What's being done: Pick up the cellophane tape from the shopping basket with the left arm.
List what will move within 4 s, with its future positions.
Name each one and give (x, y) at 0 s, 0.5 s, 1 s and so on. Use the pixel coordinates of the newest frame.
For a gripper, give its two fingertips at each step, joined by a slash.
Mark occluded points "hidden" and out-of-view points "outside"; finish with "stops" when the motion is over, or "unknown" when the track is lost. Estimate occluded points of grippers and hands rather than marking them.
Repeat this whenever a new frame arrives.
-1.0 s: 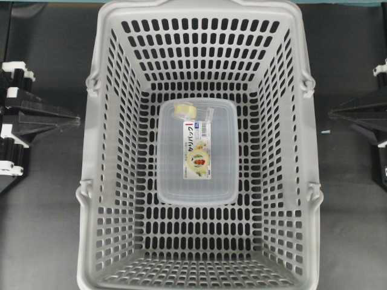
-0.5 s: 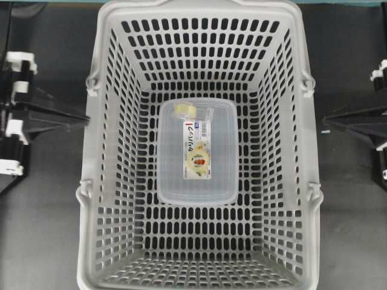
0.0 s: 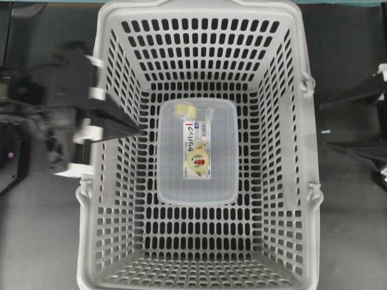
yellowish cellophane tape roll: (198, 159) (198, 159) (198, 159) (198, 159) (198, 159) (203, 154) (200, 148) (198, 145) (199, 143)
left gripper: (141, 127)/(141, 132) (174, 131)/(171, 148) (192, 137)/(187, 164) (196, 143)/(194, 173) (197, 149)/(195, 169) (199, 144)/(196, 165) (195, 137)/(193, 159) (194, 134)/(191, 156) (195, 132)/(192, 155)

